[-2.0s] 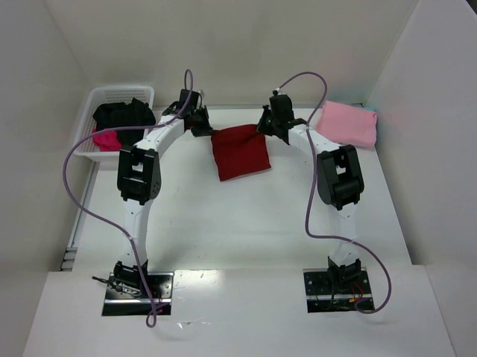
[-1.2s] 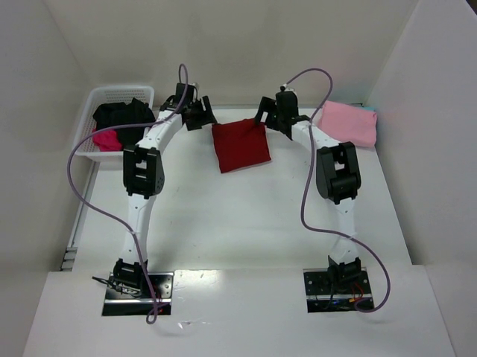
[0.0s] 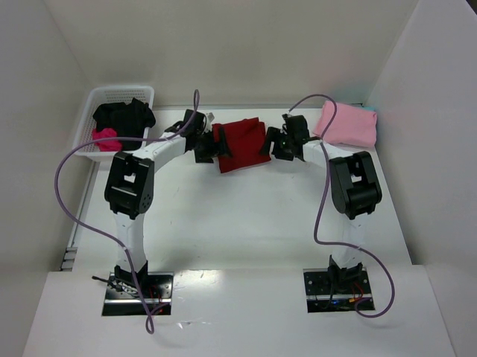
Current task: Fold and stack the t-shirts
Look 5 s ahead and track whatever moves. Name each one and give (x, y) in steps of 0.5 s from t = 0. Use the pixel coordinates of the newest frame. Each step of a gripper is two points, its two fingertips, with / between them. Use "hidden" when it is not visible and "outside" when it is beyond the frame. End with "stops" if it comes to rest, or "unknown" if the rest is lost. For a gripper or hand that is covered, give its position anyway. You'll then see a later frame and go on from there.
dark red folded t-shirt: (241, 145) (241, 145) (241, 145) (243, 144) (243, 144) (244, 146) (238, 152) stops
robot's left gripper: (213, 161)/(231, 156) (213, 163)/(229, 158) (211, 164)/(229, 158) (212, 162)/(230, 156) (211, 153)/(229, 147) (204, 135)/(222, 128) (203, 141)/(221, 134) (204, 141)/(222, 136) (217, 136)/(226, 133) (238, 157)/(240, 157) (241, 167)/(243, 166)
robot's right gripper: (260, 152)/(276, 156) (265, 157)/(268, 158) (261, 157)/(275, 161) (265, 146)/(281, 151) (261, 142)/(274, 146) (265, 155)/(266, 156) (249, 172)/(252, 173) (273, 145)/(283, 150) (262, 136)/(262, 136) (250, 151)/(250, 151) (266, 143)/(266, 143)

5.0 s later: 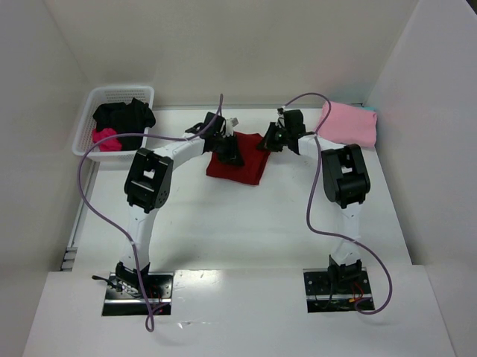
robot's left gripper: (241, 164)/(244, 164) (239, 164)/(244, 163) (253, 161)/(255, 160) (256, 176)/(256, 176) (259, 180)/(259, 180) (259, 180)/(259, 180) (226, 139)/(237, 137) (195, 154)/(212, 150) (196, 152)/(214, 149) (200, 155)/(214, 151) (208, 159)/(222, 156)
robot's right gripper: (257, 147)/(257, 147) (271, 142)/(271, 142) (269, 123)/(269, 123) (258, 145)/(258, 145) (257, 151)/(257, 151) (262, 148)/(262, 148) (271, 116)/(271, 116) (254, 151)/(254, 151) (258, 168)/(258, 168) (264, 162)/(264, 162) (264, 153)/(264, 153)

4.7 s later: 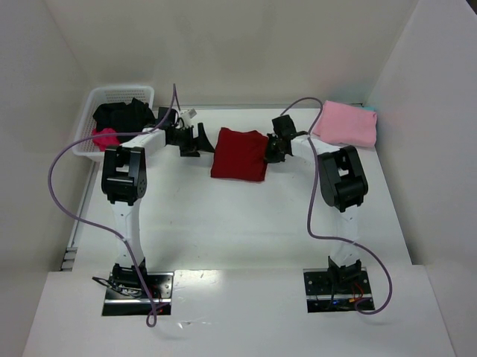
robot's left gripper: (201, 155)/(215, 151) (208, 159)/(222, 156) (205, 153)/(220, 150) (203, 151)/(219, 148) (202, 150)/(218, 147) (202, 150)/(218, 147) (202, 151)/(218, 147) (203, 151)/(218, 147) (213, 143)/(229, 140) (225, 143)/(242, 140) (216, 152)/(234, 146)
robot's right gripper: (265, 161)/(265, 161) (264, 153)/(264, 153) (282, 135)/(298, 143) (261, 149)/(274, 155) (258, 147)/(270, 152) (251, 147)/(263, 151) (250, 147)/(261, 151) (249, 148)/(261, 152) (264, 148)/(275, 156) (262, 147)/(272, 156) (252, 148)/(262, 157)

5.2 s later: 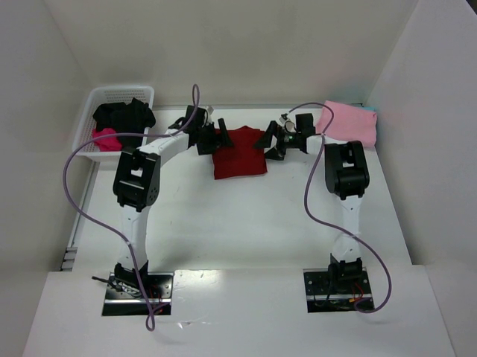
dark red folded t-shirt: (239, 152) (239, 152) (239, 152) (239, 152) (239, 152) (239, 152) (238, 153) (240, 153) (257, 141) (299, 128) (322, 122)
robot's left gripper: (216, 152)/(234, 146) (216, 155)/(233, 148) (215, 154)/(232, 148) (215, 154)/(232, 147) (215, 154)/(232, 147) (215, 154)/(232, 148) (215, 155)/(231, 148) (210, 153)/(228, 146) (193, 126)/(211, 121) (195, 133)/(213, 127) (195, 141)/(213, 136)
robot's right gripper: (252, 148)/(262, 157) (252, 147)/(262, 157) (256, 148)/(267, 157) (258, 145)/(268, 155) (251, 143)/(262, 152) (248, 142)/(258, 152) (250, 154)/(250, 154) (255, 149)/(256, 150) (277, 132)/(279, 133) (314, 120)/(316, 120) (326, 110)/(328, 110)

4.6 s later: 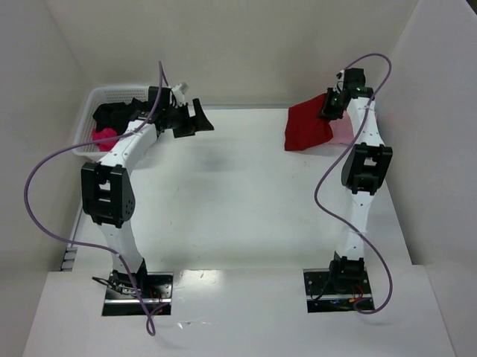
dark red folded t-shirt: (309, 124) (326, 121) (343, 119) (346, 120) (348, 122) (348, 124) stops
robot's left gripper: (195, 133)/(213, 128) (195, 142)/(213, 136) (198, 144)/(216, 139) (204, 150)/(223, 146) (208, 151)/(226, 147) (210, 151)/(228, 146) (201, 127)/(221, 125) (197, 133)/(218, 130) stops
robot's right gripper: (316, 118)/(318, 118) (327, 110)/(329, 110) (356, 112)/(358, 113) (358, 115)/(361, 116) (354, 114)/(374, 121) (336, 102)/(358, 108) (349, 117)/(353, 118) (354, 133)/(354, 133) (364, 125)/(364, 125) (368, 118)/(368, 118) (362, 117)/(362, 117)

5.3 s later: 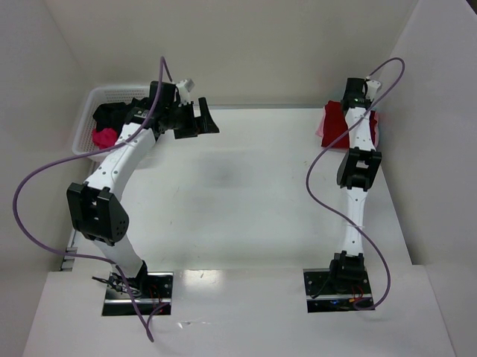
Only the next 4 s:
robot's left gripper: (198, 134)/(219, 130) (201, 138)/(221, 134) (200, 137)/(221, 133) (200, 138)/(221, 133) (201, 138)/(222, 134) (202, 134)/(222, 131) (175, 129)/(199, 127) (153, 148)/(179, 144) unknown
robot's right gripper: (361, 118)/(361, 118) (361, 117)/(361, 117) (360, 116)/(360, 116) (356, 114)/(356, 114) (353, 112)/(355, 112) (315, 83)/(336, 88) (324, 73)/(352, 80) (330, 137)/(355, 149) unknown

